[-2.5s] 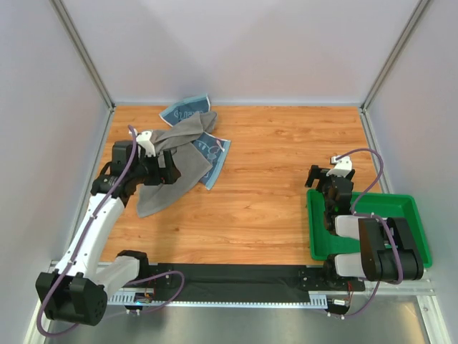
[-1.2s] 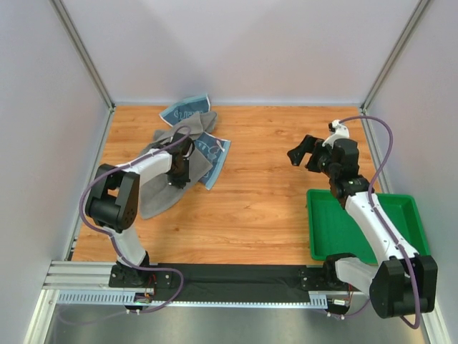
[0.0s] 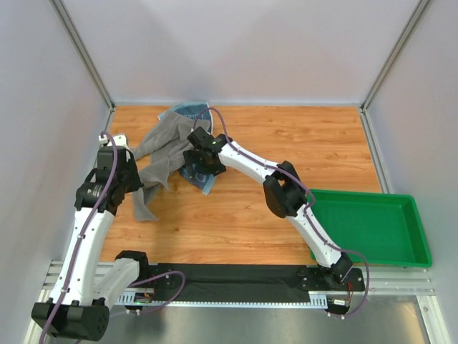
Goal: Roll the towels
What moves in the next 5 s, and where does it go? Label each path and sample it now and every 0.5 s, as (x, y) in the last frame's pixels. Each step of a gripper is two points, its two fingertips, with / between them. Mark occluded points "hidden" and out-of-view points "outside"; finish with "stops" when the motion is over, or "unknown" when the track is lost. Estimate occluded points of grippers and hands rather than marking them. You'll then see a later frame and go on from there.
grey towel: (163, 153) (164, 155) (172, 163) (177, 174) (180, 180) stops
blue patterned towel: (194, 145) (196, 145) (235, 132) (296, 134) (327, 135) stops
robot's left gripper: (136, 180)/(136, 180) (137, 183)/(137, 183) (132, 178)/(132, 178) (127, 172)/(128, 172) (133, 192)/(151, 187) (171, 205)/(188, 201) (184, 211)/(194, 211) (183, 206)/(183, 206) (166, 195)/(166, 195) (171, 207)/(185, 207) (181, 208)/(189, 208)
robot's right gripper: (195, 178)/(216, 174) (213, 173)/(213, 173) (277, 137)/(277, 137) (342, 114)/(356, 123) (286, 140)/(308, 146) (248, 153)/(268, 155) (251, 169)/(272, 170) (248, 169)/(268, 170) (233, 164)/(250, 167) (232, 166)/(250, 169) (236, 172)/(254, 175)

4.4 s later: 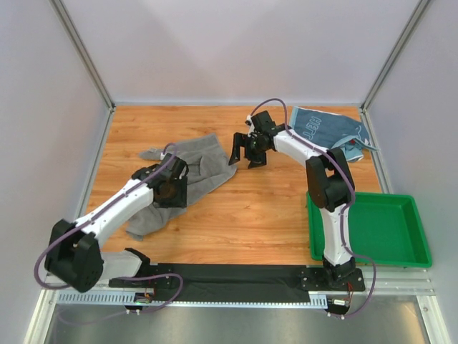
grey towel: (180, 182) (180, 182) (179, 181) (180, 179) (182, 178) (186, 180) (204, 185) (229, 194) stops
robot's left gripper: (169, 206)/(183, 206) (179, 209)/(192, 209) (182, 208)/(182, 208) (152, 195)/(152, 195) (144, 209)/(144, 209) (143, 210)/(143, 210) (147, 204)/(147, 204) (145, 199)/(145, 199) (149, 199)/(149, 199) (153, 196)/(153, 196) (148, 194)/(148, 194)
robot's right gripper: (231, 164)/(248, 167) (236, 172)/(254, 174) (236, 172)/(254, 175) (222, 144)/(239, 148) (216, 145)/(232, 148) (212, 156)/(212, 156) (267, 161)/(267, 161) (284, 178)/(305, 184) (247, 153)/(264, 154) (223, 151)/(240, 149) (242, 154)/(242, 154)

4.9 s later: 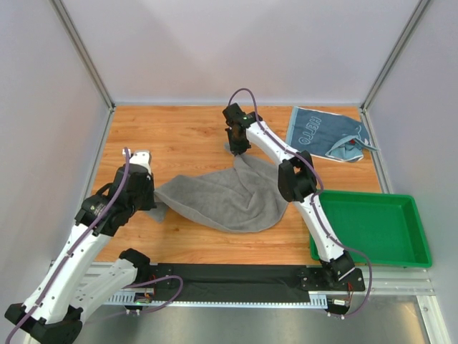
grey towel: (230, 196) (227, 192) (226, 194) (225, 194) (225, 193) (222, 191) (222, 191) (215, 193) (224, 202) (225, 212) (202, 196)
robot's left gripper: (152, 196)/(152, 196) (128, 183)/(128, 183) (123, 194)/(123, 194) (121, 194)/(121, 194) (119, 194)/(119, 194) (104, 198)/(104, 198) (104, 199)/(104, 199) (110, 185)/(110, 185) (111, 173)/(111, 173) (89, 175)/(89, 175) (107, 158)/(107, 158)
robot's right gripper: (238, 154)/(238, 154) (267, 139)/(285, 140) (284, 180)/(304, 180) (285, 198)/(300, 200) (283, 195)/(301, 198) (283, 196)/(301, 198) (290, 203)/(292, 204) (285, 192)/(285, 192) (306, 186)/(306, 186) (338, 180)/(338, 180) (282, 146)/(282, 146)

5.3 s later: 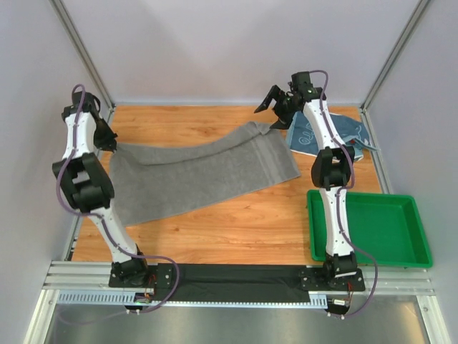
robot's left gripper: (115, 150)/(115, 149) (99, 152)/(119, 138) (110, 200)/(131, 185) (104, 206)/(123, 188) (120, 221)/(134, 201) (122, 236)/(135, 217) (121, 237)/(131, 218) (124, 228)/(128, 221) (122, 220)/(122, 220) (115, 228)/(123, 213) (111, 233)/(117, 217)
robot's right gripper: (258, 112)/(272, 126) (280, 117)/(295, 132) (253, 166)/(276, 170) (262, 158)/(280, 169) (265, 144)/(285, 152) (269, 149)/(290, 156) (267, 154)/(288, 161) (267, 155)/(288, 162) (265, 158)/(286, 165) (264, 164)/(284, 171) (258, 167)/(279, 172)

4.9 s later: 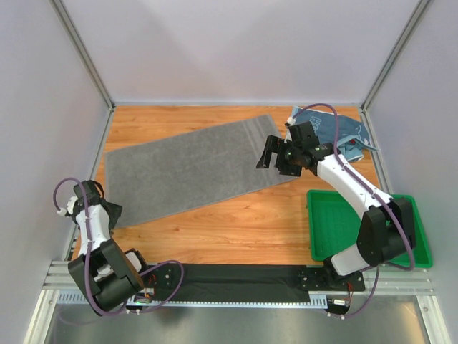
grey towel: (198, 171) (198, 171) (198, 170) (199, 169) (201, 167) (201, 168) (201, 168) (206, 168) (219, 168) (217, 175) (215, 171)
robot's left gripper: (111, 232)/(117, 217) (110, 234)/(114, 221) (111, 225)/(111, 225) (113, 206)/(113, 206) (122, 192)/(122, 192) (123, 195)/(123, 195) (124, 196)/(124, 196) (123, 196)/(123, 196) (123, 197)/(123, 197) (120, 202)/(120, 202) (114, 178)/(114, 178)
robot's right gripper: (258, 166)/(279, 172) (256, 170)/(277, 176) (256, 171)/(277, 177) (268, 171)/(290, 178) (290, 171)/(307, 180) (289, 169)/(302, 176) (293, 173)/(299, 176) (292, 172)/(292, 172) (316, 167)/(316, 167) (313, 181)/(313, 181) (305, 155)/(305, 155)

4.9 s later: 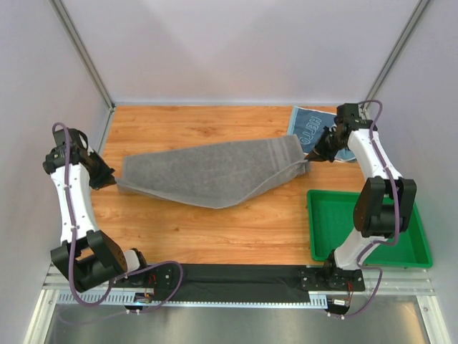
robot's left gripper: (115, 182)/(115, 182) (113, 171)/(113, 171) (111, 161)/(111, 161) (120, 154)/(120, 154) (119, 149)/(119, 149) (125, 165)/(125, 165) (122, 168)/(128, 164) (122, 168)/(126, 166) (126, 167)/(126, 167) (123, 165)/(123, 165) (119, 155)/(119, 155)
robot's right gripper: (307, 159)/(307, 159) (300, 141)/(300, 141) (299, 138)/(299, 138) (299, 134)/(299, 134) (300, 135)/(300, 135) (298, 132)/(298, 132) (297, 133)/(297, 133) (299, 132)/(299, 132) stops

